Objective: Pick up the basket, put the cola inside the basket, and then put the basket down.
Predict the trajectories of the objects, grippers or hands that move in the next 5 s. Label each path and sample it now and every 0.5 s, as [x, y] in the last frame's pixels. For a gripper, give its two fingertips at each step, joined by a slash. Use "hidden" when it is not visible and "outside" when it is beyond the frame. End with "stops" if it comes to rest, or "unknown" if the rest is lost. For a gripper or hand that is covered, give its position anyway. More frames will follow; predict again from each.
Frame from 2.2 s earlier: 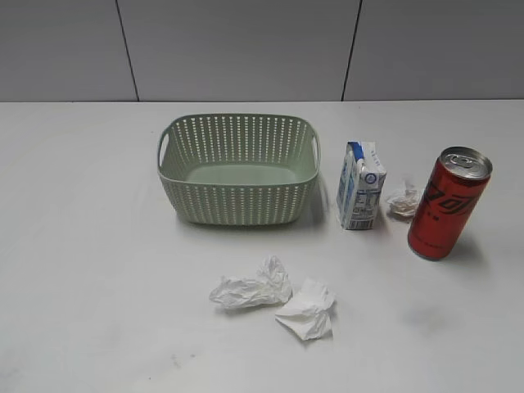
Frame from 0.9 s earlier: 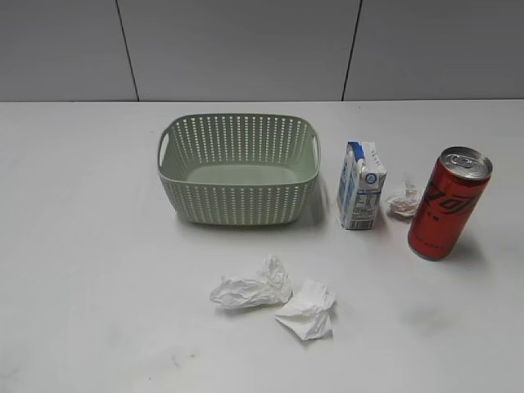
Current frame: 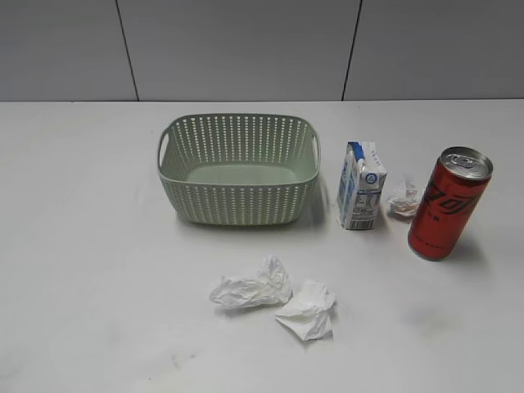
green perforated basket: [238, 170] [238, 170] [238, 170] [238, 170] [238, 170] [238, 170] [234, 173] [227, 168] [235, 135] [214, 189] [213, 261]
robot's left gripper: outside outside outside [19, 65]/[71, 72] [118, 113]/[161, 116] [145, 147]/[183, 151] [154, 170]/[181, 173] [161, 174]/[161, 174] [164, 141]/[164, 141] [116, 194]/[116, 194] [149, 254]/[149, 254]

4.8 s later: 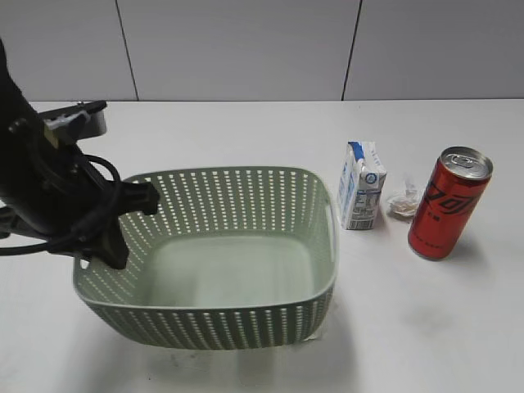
green perforated basket: [209, 258] [223, 268] [222, 271] [220, 273] [219, 273] [218, 273] [219, 271] [220, 268] [216, 266] [206, 253] [214, 233]
red cola can: [449, 203] [449, 203] [449, 203] [449, 203] [449, 203] [449, 203] [449, 203] [458, 196] [480, 170] [426, 119] [310, 131]
robot's left gripper: [122, 261]/[122, 261] [138, 274]/[138, 274] [138, 276]/[138, 276] [137, 275]/[137, 275] [136, 273]/[136, 273] [136, 272]/[136, 272] [135, 272]/[135, 272] [138, 269]/[138, 269] [138, 260]/[138, 260] [127, 258]/[127, 258] [135, 235]/[135, 235]
robot's right gripper: outside outside outside [467, 152]/[521, 149] [442, 155]/[497, 148] [435, 185]/[487, 179] [433, 195]/[477, 191] [435, 196]/[479, 192] [477, 168]/outside [392, 81]/[440, 65] [280, 128]/[327, 106]

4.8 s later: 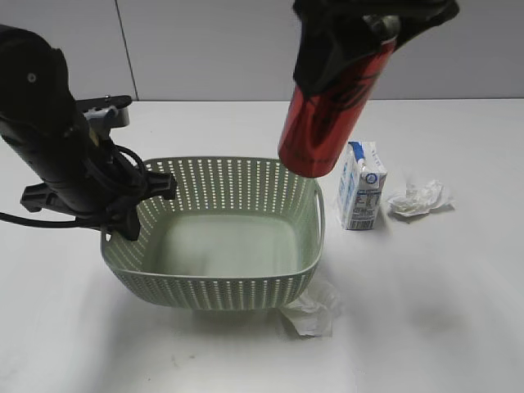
green perforated basket: [214, 233] [214, 233] [214, 238] [211, 242] [211, 246] [214, 246] [221, 233] [233, 201] [219, 182] [219, 176] [230, 172]
red cola can: [338, 97] [267, 182] [250, 201] [245, 207] [239, 208] [240, 207] [246, 194] [256, 161] [241, 146] [239, 143] [248, 142]
robot's left gripper: [135, 235]/[135, 235] [136, 237]/[136, 237] [134, 239]/[134, 239] [132, 241]/[132, 241] [133, 244]/[133, 244] [134, 247]/[134, 247] [139, 244]/[139, 244] [154, 203]/[154, 203] [136, 171]/[136, 171] [156, 173]/[156, 173] [167, 175]/[167, 175]
robot's right gripper: [315, 77]/[365, 57] [243, 174]/[285, 154] [228, 194]/[267, 173] [219, 198]/[259, 178] [199, 155]/[246, 136] [267, 30]/[319, 5] [516, 43]/outside outside outside outside outside

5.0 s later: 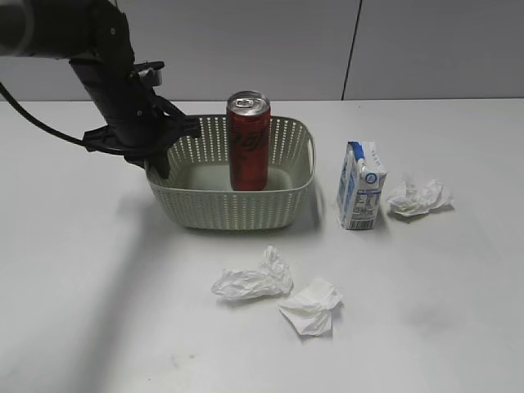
robot's left gripper: [167, 175]/[167, 175] [152, 178]/[192, 173] [98, 176]/[145, 169] [43, 124]/[92, 119] outside/[47, 88] outside outside outside outside outside outside

